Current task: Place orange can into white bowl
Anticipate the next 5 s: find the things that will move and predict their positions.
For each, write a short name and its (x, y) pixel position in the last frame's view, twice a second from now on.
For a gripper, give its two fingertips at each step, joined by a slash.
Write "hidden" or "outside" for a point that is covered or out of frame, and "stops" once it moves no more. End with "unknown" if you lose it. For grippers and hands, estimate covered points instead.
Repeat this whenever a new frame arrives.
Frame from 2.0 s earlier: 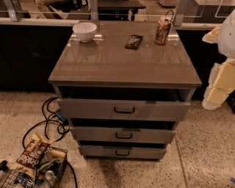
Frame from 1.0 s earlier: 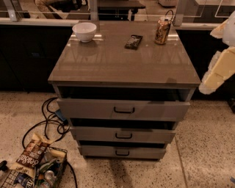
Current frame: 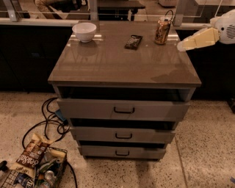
robot gripper: (179, 47)/(193, 26) (175, 42)/(188, 26) (172, 36)/(183, 26) (167, 36)/(178, 26) (163, 36)/(173, 25) (160, 34)/(169, 23) (156, 31)/(165, 21) (153, 31)/(161, 21) (149, 32)/(157, 22) (151, 31)/(157, 24) (153, 30)/(156, 26)

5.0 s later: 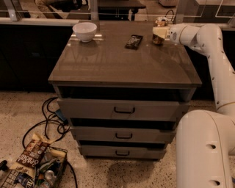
orange can: (160, 31) (159, 31) (158, 31) (157, 20) (155, 9) (145, 3) (134, 0) (124, 2) (117, 4) (110, 4) (102, 5)
robot gripper: (153, 30)/(156, 26) (153, 31)/(155, 27) (152, 31)/(155, 27) (151, 20)/(154, 16) (148, 9)/(151, 5) (138, 2)/(142, 1) (127, 0)/(130, 0) (116, 1)/(120, 0) (109, 2)/(113, 0) (102, 3)/(105, 0) (94, 3)/(97, 0)

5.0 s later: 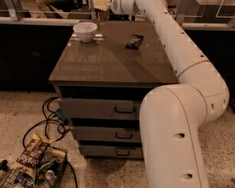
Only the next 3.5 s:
orange can: (102, 5) (93, 8) (87, 13) (82, 18) (80, 19) (79, 20) (78, 21) (81, 24)
robot gripper: (94, 3)/(97, 0) (85, 7)/(89, 3) (80, 12)/(83, 8) (75, 16)/(78, 13) (73, 18)/(76, 15) (72, 19)/(75, 15) (71, 19)/(74, 16) (65, 23)/(71, 16)

